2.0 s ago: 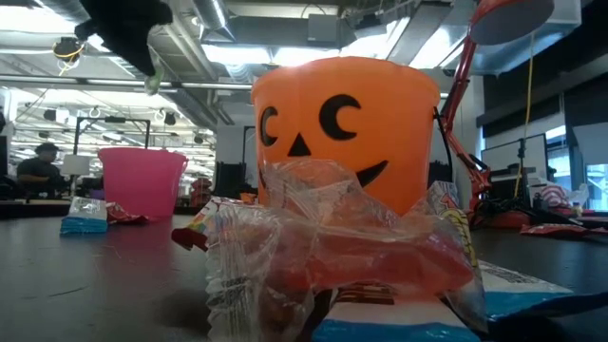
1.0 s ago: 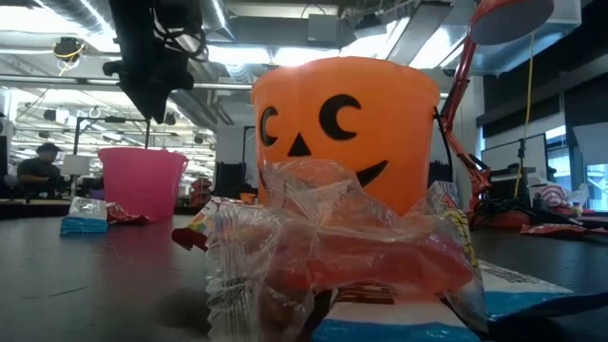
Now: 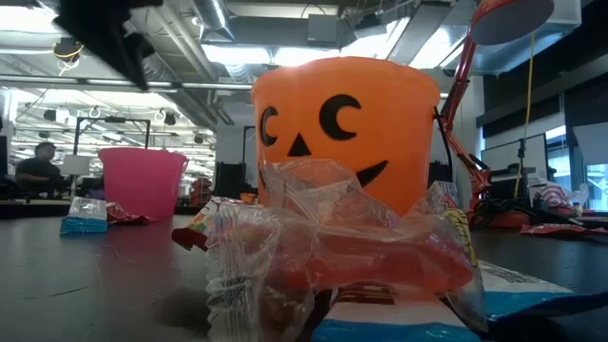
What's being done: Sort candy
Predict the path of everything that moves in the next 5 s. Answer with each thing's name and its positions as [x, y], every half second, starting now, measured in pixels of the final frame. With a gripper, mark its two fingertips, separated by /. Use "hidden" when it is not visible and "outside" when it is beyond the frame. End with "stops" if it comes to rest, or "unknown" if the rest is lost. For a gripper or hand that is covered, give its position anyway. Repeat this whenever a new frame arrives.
blue and white candy packet: [85, 217] [85, 217] [85, 218] [94, 215] [145, 158] [227, 64] [280, 26] [308, 22] [304, 46] hidden hidden
left gripper: [145, 90]/[152, 52] [93, 154]/[124, 155] [49, 221]/[95, 214] [67, 229]/[99, 219] [125, 173]/[140, 165] [214, 73]/[225, 66] [273, 26]/[283, 23] [304, 24]/[312, 22] [299, 73]/[307, 65] [276, 77]/[286, 66] [224, 36]/[235, 30]

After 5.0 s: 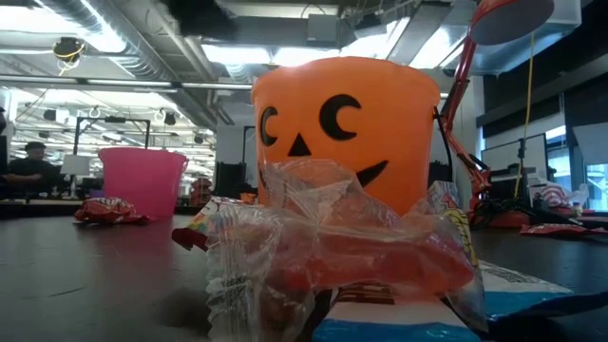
red candy packet with white lettering: [105, 210] [105, 210] [98, 210] [90, 210] [124, 164] hidden hidden hidden hidden hidden hidden
left gripper: [224, 36]/[235, 30] [128, 129]/[136, 127] [115, 169]/[124, 168] [102, 209]/[112, 209] [127, 163]/[136, 161] outside outside outside [279, 39]/[283, 22] [174, 111]/[185, 107] [134, 195]/[145, 196]

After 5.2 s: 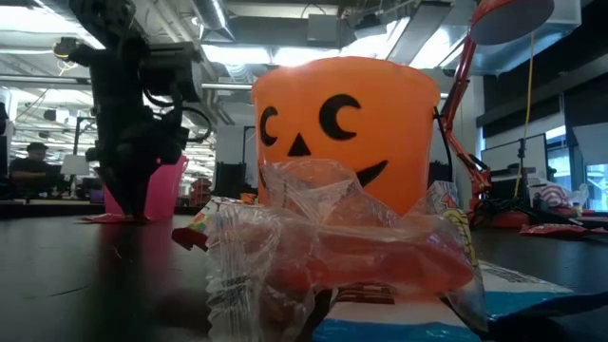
flat red candy packet: [118, 219] [125, 220] [133, 221] [136, 221] [136, 221] [136, 221] [136, 222] [146, 203] [162, 172] [179, 141] hidden
left gripper: [130, 219]/[142, 220] [145, 207]/[154, 207] [159, 196]/[167, 194] [160, 192]/[168, 190] [141, 208]/[151, 207] [143, 210]/[155, 210] [146, 217]/[155, 217] [153, 201]/[162, 201] [165, 170]/[173, 168] [176, 138]/[184, 136] outside

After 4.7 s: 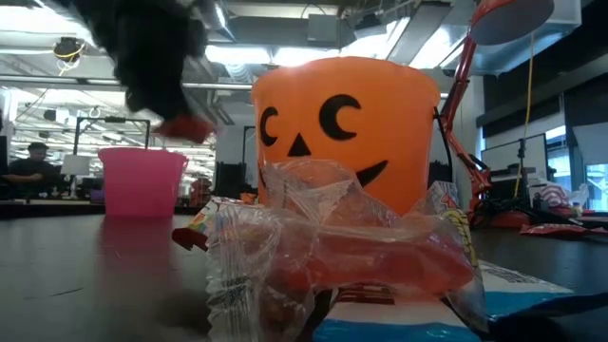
flat red candy packet: [185, 128] hidden [323, 19] hidden hidden hidden hidden hidden hidden hidden hidden
red candy packet: [557, 230] [557, 230] [557, 230] [557, 230] [557, 230] [556, 230] [554, 227] [552, 200] [481, 114] [431, 59] [390, 15]
left gripper: [181, 125]/[189, 123] outside [320, 20]/[325, 12] [333, 32]/[336, 19] outside outside outside outside outside outside outside
right gripper: outside outside outside outside outside [579, 215]/[589, 211] [565, 234]/[575, 230] [561, 205]/[570, 201] [486, 117]/[494, 114] [437, 57]/[445, 60] [397, 9]/[405, 16]

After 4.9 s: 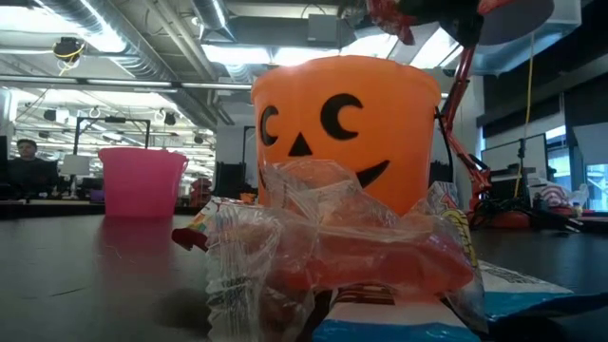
red candy in clear wrapper: [342, 261] [342, 261] [342, 261] [340, 262] [334, 262] [328, 263] stops
right gripper: [397, 9]/[405, 16] outside outside outside outside outside outside [498, 89]/[504, 95] [409, 76]/[415, 80] [366, 87]/[373, 91] [340, 76]/[356, 87]

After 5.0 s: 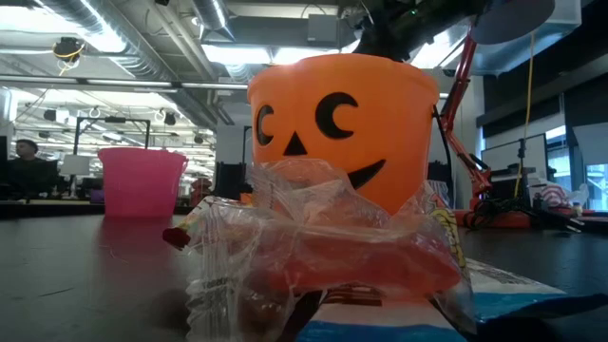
right gripper: [340, 76]/[356, 87] [399, 25]/[415, 36] outside outside outside outside outside outside [396, 38]/[404, 44] [342, 65]/[349, 69] [336, 78]/[357, 89]

